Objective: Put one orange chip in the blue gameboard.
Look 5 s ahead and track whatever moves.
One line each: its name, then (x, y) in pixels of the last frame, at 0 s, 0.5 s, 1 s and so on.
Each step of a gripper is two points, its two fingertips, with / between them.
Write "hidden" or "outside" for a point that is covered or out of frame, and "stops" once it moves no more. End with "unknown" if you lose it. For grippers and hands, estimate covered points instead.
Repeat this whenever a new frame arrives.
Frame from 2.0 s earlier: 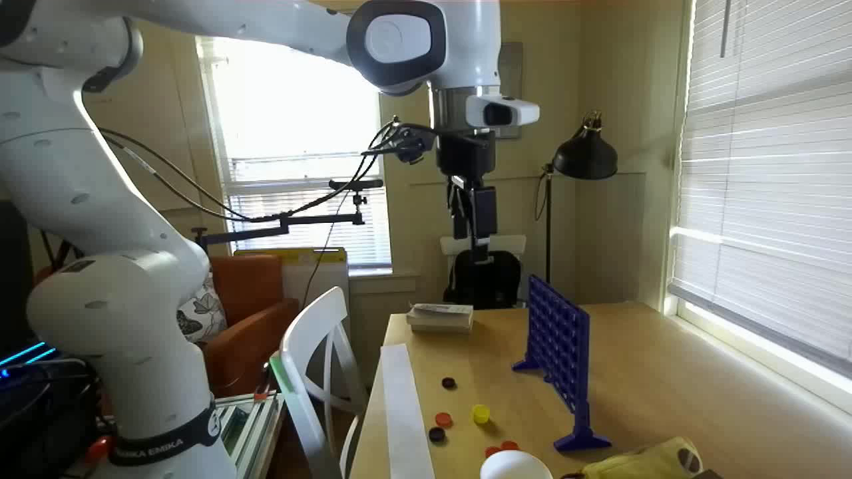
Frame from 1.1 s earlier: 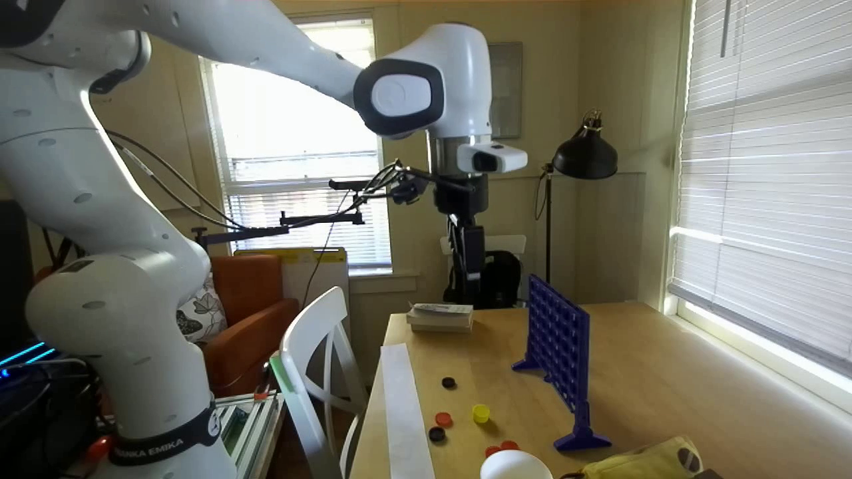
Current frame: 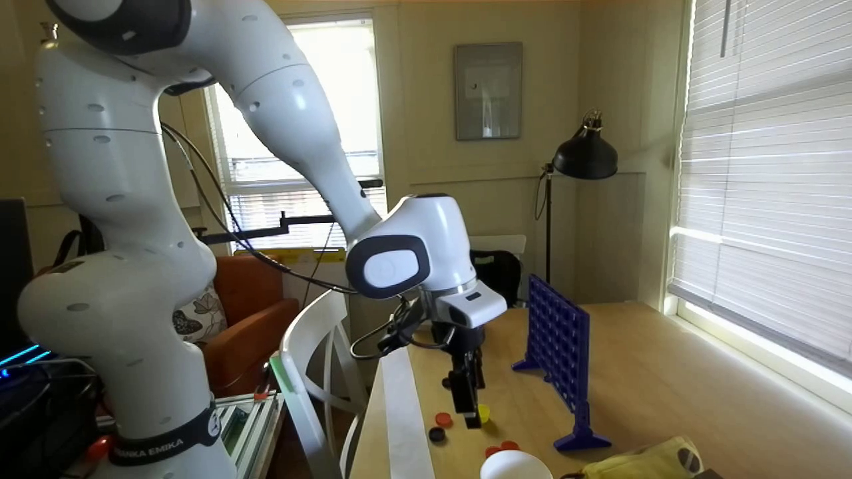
orange chip: hidden hidden hidden hidden hidden hidden hidden hidden hidden (586, 439) (587, 367)
gripper: (475, 425)/(480, 390) (477, 427)/(482, 392) (501, 448)/(510, 412) (520, 467)/(533, 431) (517, 472)/(530, 438) (522, 477)/(534, 444) (527, 477)/(536, 449) (529, 469)/(536, 449) (530, 468)/(535, 456) (576, 450)/(580, 435) (641, 358)/(639, 342)

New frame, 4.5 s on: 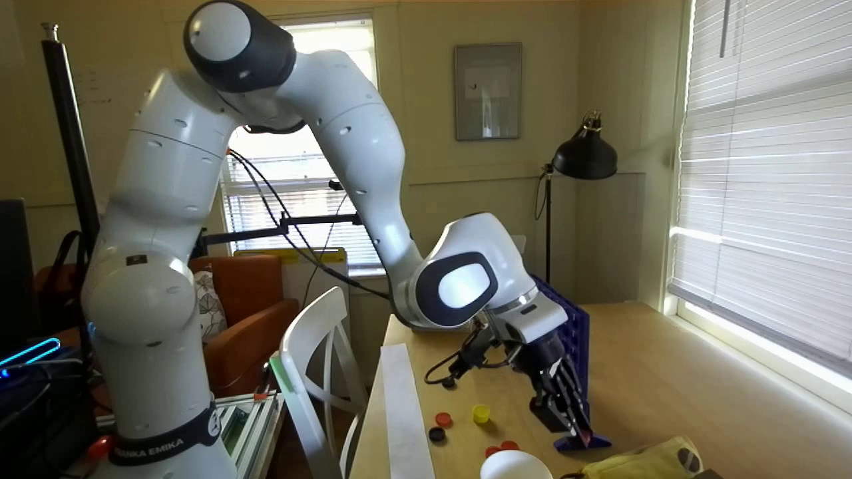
orange chip: (586, 439) (587, 362) (588, 284) (588, 272) (584, 270) (577, 270) (569, 270) (561, 279) (566, 287) (565, 290) (567, 294)
gripper: (579, 447)/(583, 432) (641, 348)/(638, 333) (596, 270)/(590, 260) (602, 271)/(596, 262) (588, 267)/(582, 259) (579, 265)/(572, 258) (578, 266)/(572, 259) (568, 277)/(562, 269) (576, 285)/(569, 278) (568, 290)/(562, 283) (576, 290)/(569, 284)

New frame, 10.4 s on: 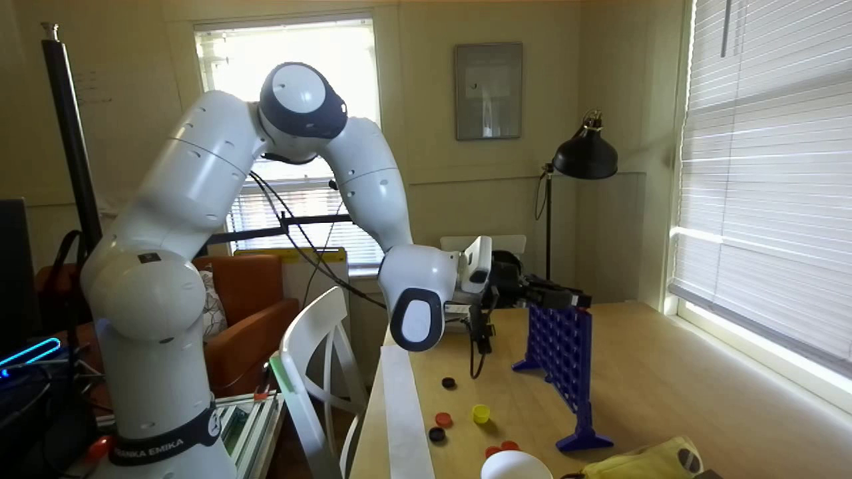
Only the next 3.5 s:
gripper: (588, 300)/(580, 296) (588, 301)/(581, 296) (588, 304)/(576, 296) (586, 300)/(566, 288) (579, 246)/(558, 240) (567, 253)/(540, 243) (553, 266)/(524, 251) (500, 254)/(474, 237)

